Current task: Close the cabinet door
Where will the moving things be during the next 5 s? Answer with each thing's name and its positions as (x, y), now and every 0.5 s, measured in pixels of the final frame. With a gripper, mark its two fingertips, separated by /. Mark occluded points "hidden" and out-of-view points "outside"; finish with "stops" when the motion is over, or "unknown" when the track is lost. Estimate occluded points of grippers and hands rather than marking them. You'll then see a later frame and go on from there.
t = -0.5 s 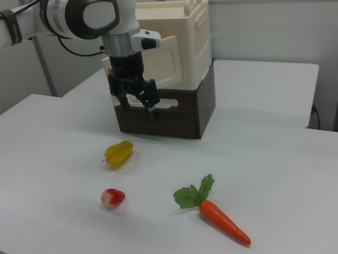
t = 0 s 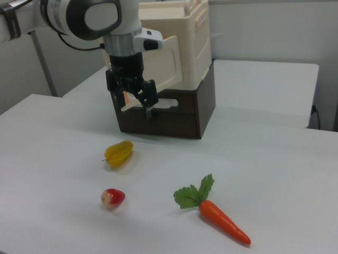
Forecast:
cream cabinet door with orange handle: (147, 71) (149, 72) (150, 72) (147, 71) (144, 69) (143, 66) (143, 62) (143, 60) stops
gripper: (147, 117)/(124, 108) (146, 120)/(125, 112) (137, 116)/(136, 116) (145, 100)/(145, 100) (147, 90)/(147, 90) (136, 86)/(136, 87) (130, 78)/(129, 78) (130, 71)/(129, 71) (132, 68)/(131, 68) (129, 74)/(128, 74) (135, 99)/(134, 99)

